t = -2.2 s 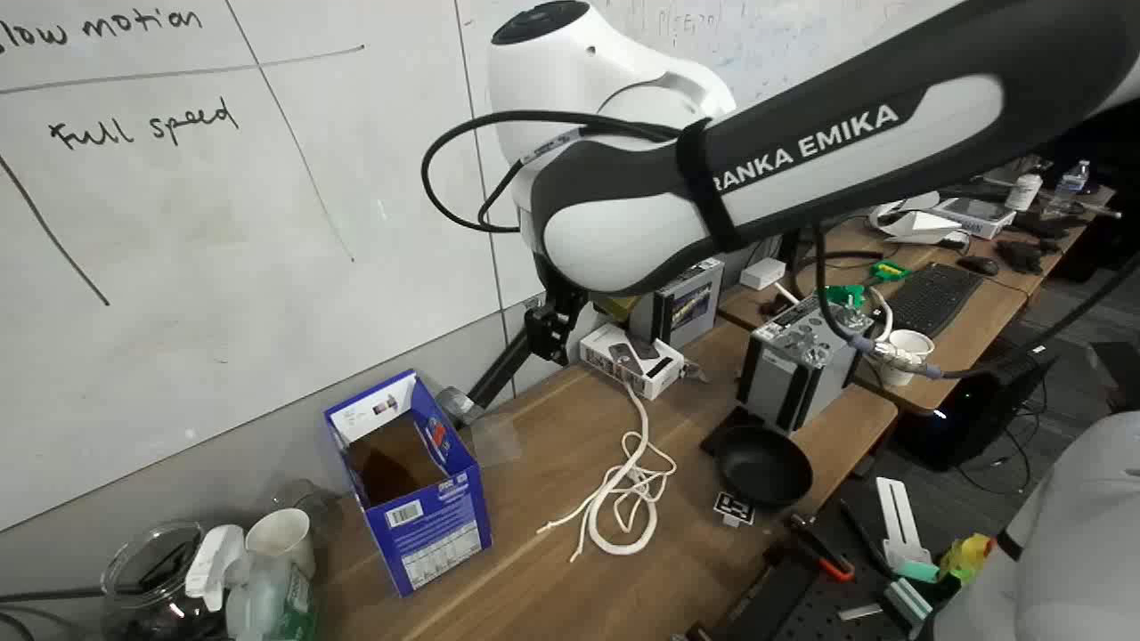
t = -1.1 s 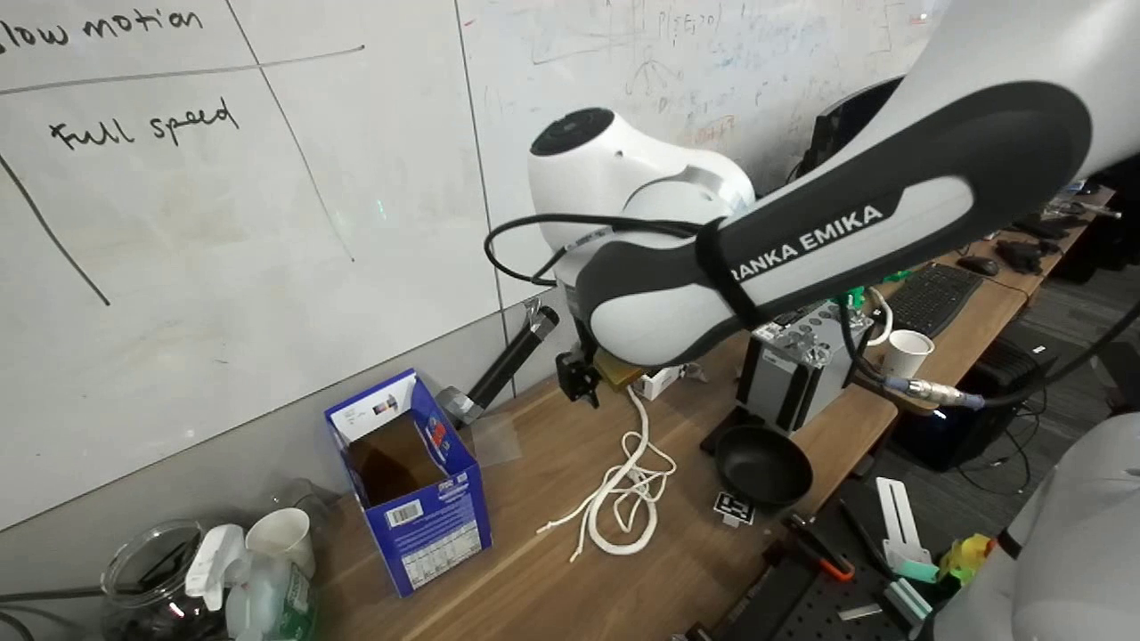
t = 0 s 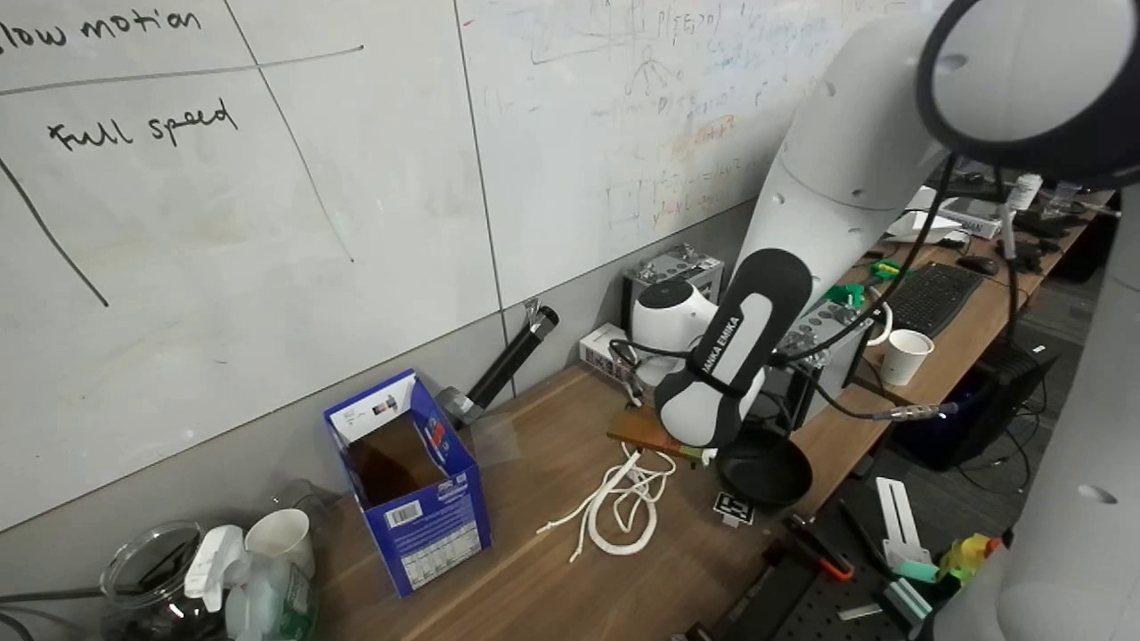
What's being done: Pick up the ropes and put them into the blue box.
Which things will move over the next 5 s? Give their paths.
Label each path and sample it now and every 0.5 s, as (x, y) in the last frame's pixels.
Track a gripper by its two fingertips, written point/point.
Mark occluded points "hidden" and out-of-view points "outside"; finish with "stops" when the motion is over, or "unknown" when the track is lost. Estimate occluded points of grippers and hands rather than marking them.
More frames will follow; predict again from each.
white ropes: (622, 490) (622, 490) (622, 490) (622, 490) (622, 491) (622, 491) (622, 492) (620, 495) (616, 498) (611, 490) (579, 458)
gripper: (692, 463)/(643, 450) (665, 476)/(626, 454) (654, 495)/(614, 474) (659, 494)/(617, 478) (660, 491)/(616, 479) (663, 491)/(620, 480) (662, 490)/(619, 480) (651, 488)/(621, 481) (637, 484)/(629, 483) (635, 480)/(627, 479) (618, 430)/(610, 429)

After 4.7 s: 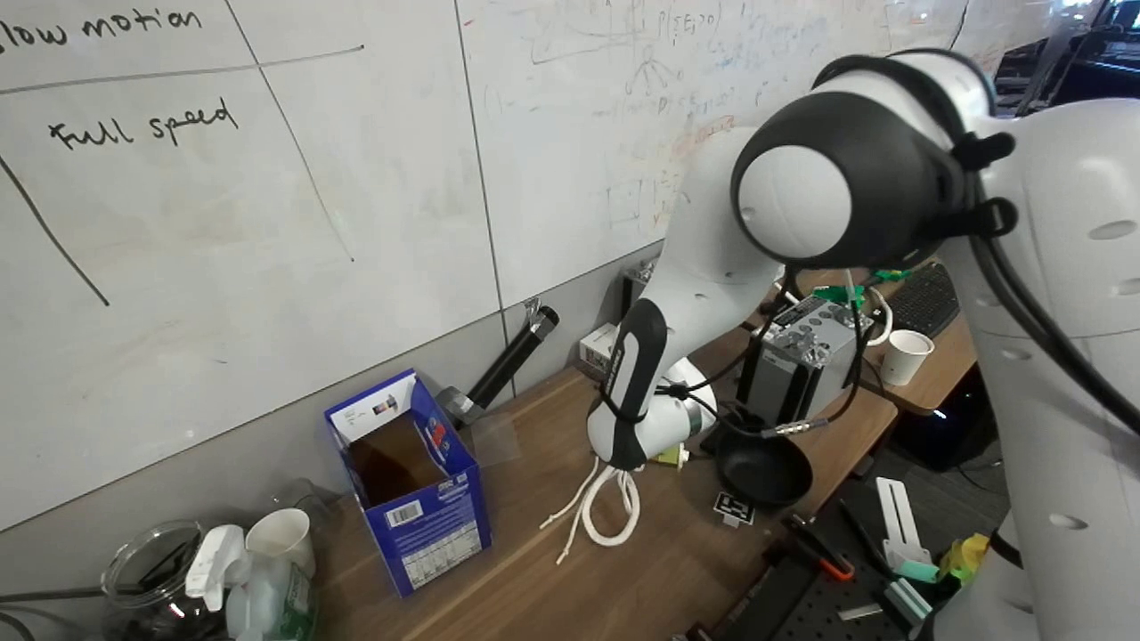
white ropes: (607, 483) (555, 436) (502, 389) (448, 345) (384, 353) (354, 391) (367, 428) (405, 427) (426, 411) (421, 402) (416, 407)
gripper: (628, 461)/(620, 459) (603, 396)/(595, 396) (534, 316)/(526, 316) (445, 281)/(435, 281) (373, 298)/(363, 299) (325, 346)/(313, 348) (342, 387)/(332, 390) (393, 402)/(384, 405) (416, 377)/(408, 380) (402, 364)/(394, 367) (398, 372)/(390, 376)

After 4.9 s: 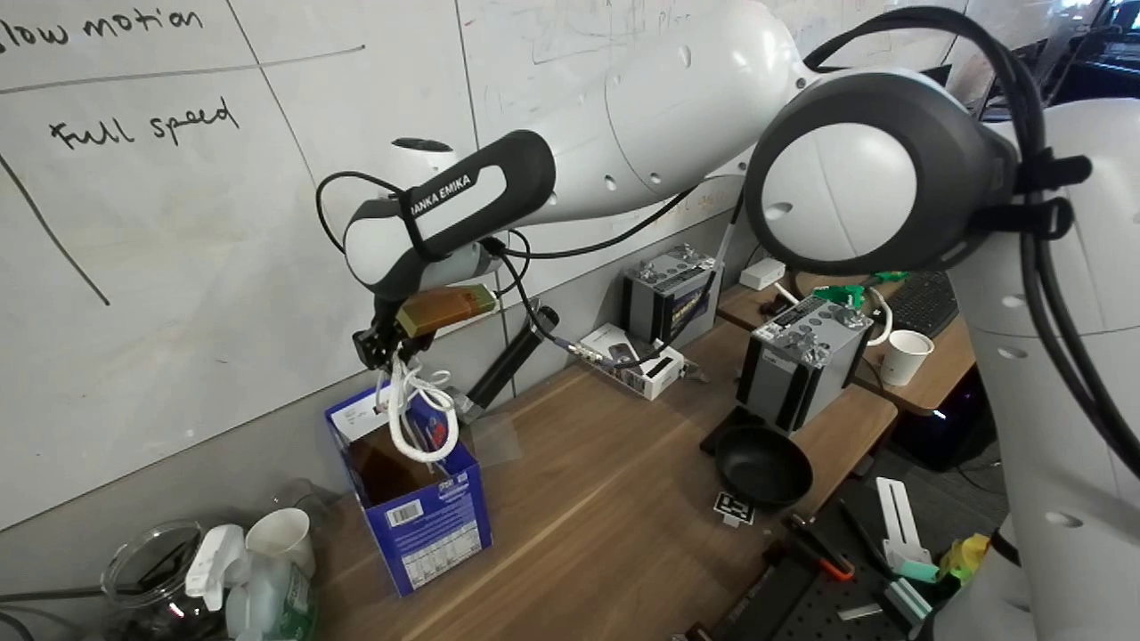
white ropes: (417, 406) (411, 414) (408, 420) (400, 444) (397, 448) (395, 450) (395, 450) (395, 450) (396, 450) stops
gripper: (400, 371)/(392, 374) (391, 381)/(383, 384) (385, 388)/(377, 392) (389, 384)/(363, 396) (413, 369)/(368, 391) (431, 364)/(389, 388) (413, 353)/(369, 377) (405, 364)/(360, 388) (404, 372)/(357, 394) (402, 376)/(354, 398) (398, 384)/(366, 399)

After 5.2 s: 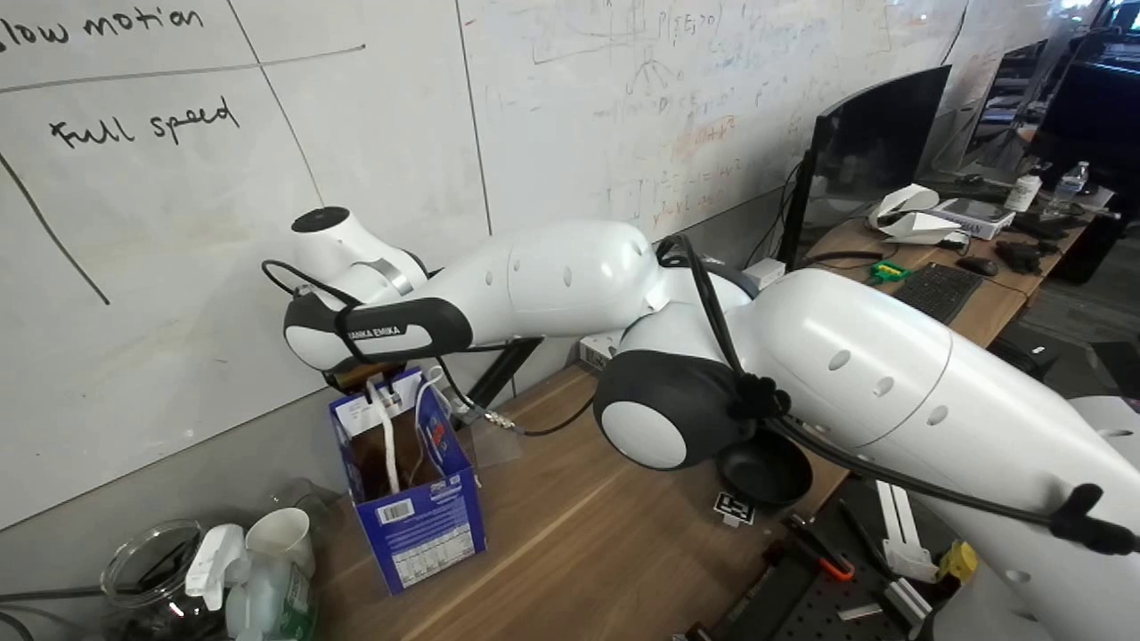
white ropes: (403, 442) (399, 435) (387, 429) (377, 415) (390, 413) (428, 416) (428, 418) (422, 418) (421, 429) (417, 451) (411, 470)
gripper: (393, 387)/(372, 397) (385, 389)/(380, 391) (347, 362)/(341, 364) (344, 350)/(337, 354) (383, 360)/(376, 365) (433, 364)/(427, 369) (429, 361)/(423, 365) (419, 359)/(413, 362) (417, 366)/(411, 369) (434, 367)/(399, 381) (442, 386)/(390, 408)

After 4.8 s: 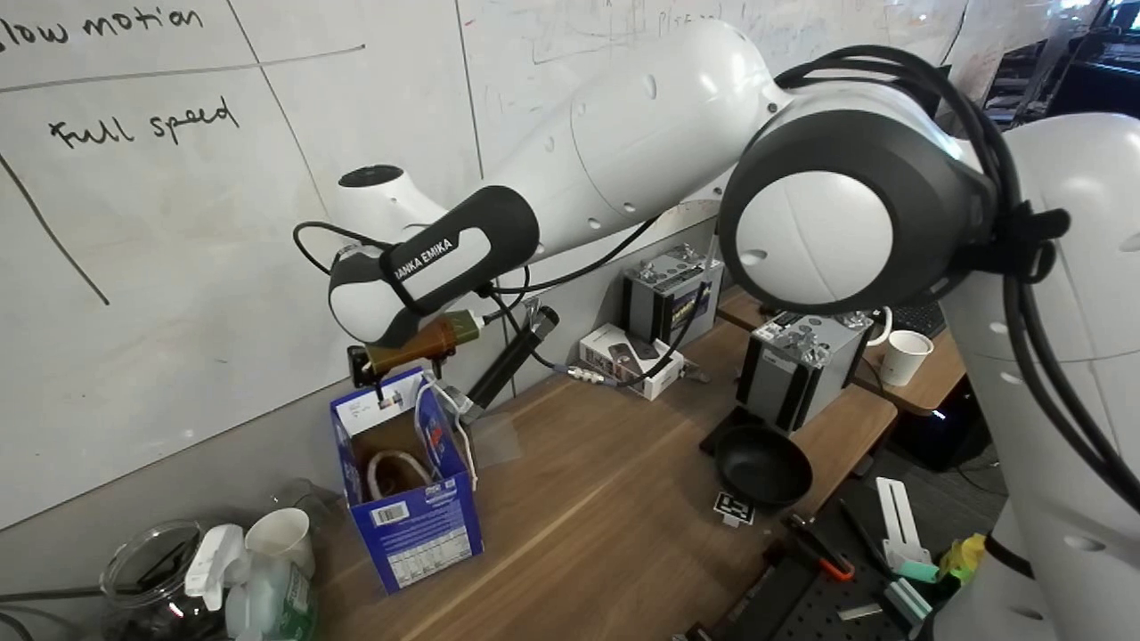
white ropes: (410, 468) (412, 472) (418, 474) (425, 476) (433, 477) (470, 472) (506, 465) (532, 459) stops
blue cardboard box: (406, 481) (406, 481) (413, 481) (422, 481) (432, 481) (470, 475) (503, 468) (527, 463) stops
gripper: (437, 374)/(384, 394) (460, 406)/(410, 431) (485, 419)/(438, 445) (490, 428)/(457, 445) (484, 438)/(477, 441) (524, 437)/(522, 438) (562, 439)/(560, 440) (576, 411)/(557, 419) (601, 375)/(557, 394) (609, 350)/(562, 367) (601, 341)/(555, 356)

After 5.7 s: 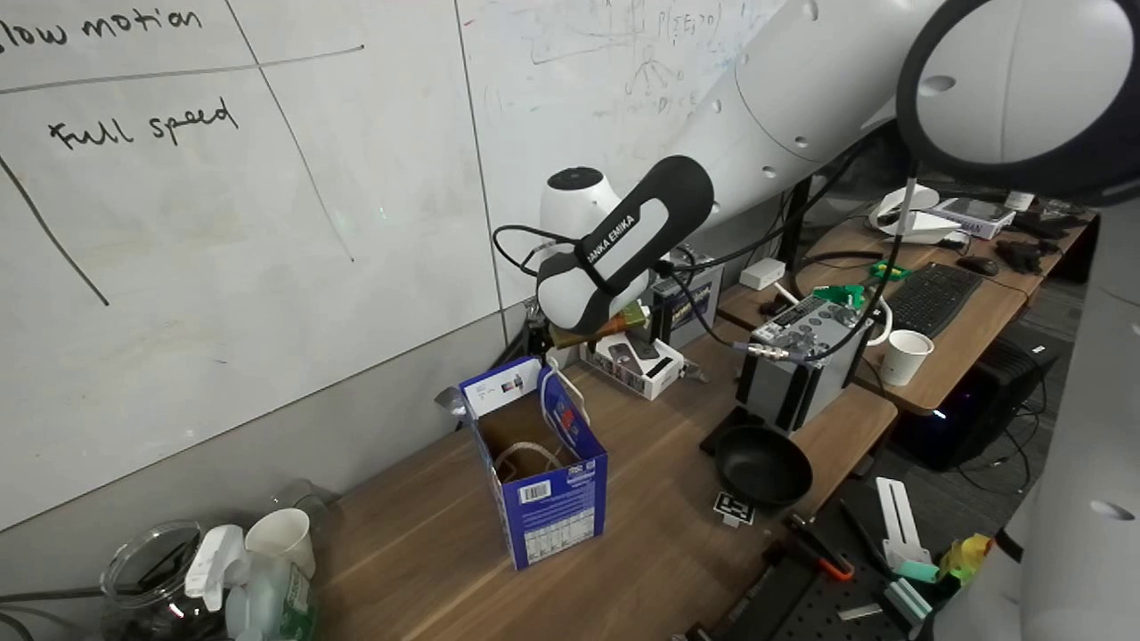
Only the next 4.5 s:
white ropes: (538, 458) (538, 458) (538, 458) (538, 458) (536, 454) (532, 446) (526, 441) (518, 437) (518, 434) (529, 438)
gripper: (589, 349)/(545, 363) (590, 352)/(546, 366) (578, 359)/(557, 366) (568, 362)/(566, 362) (566, 360)/(564, 361) (532, 344)/(531, 344) (488, 324)/(486, 325) (472, 319)/(470, 320) (486, 311)/(483, 312) (532, 329)/(530, 330)

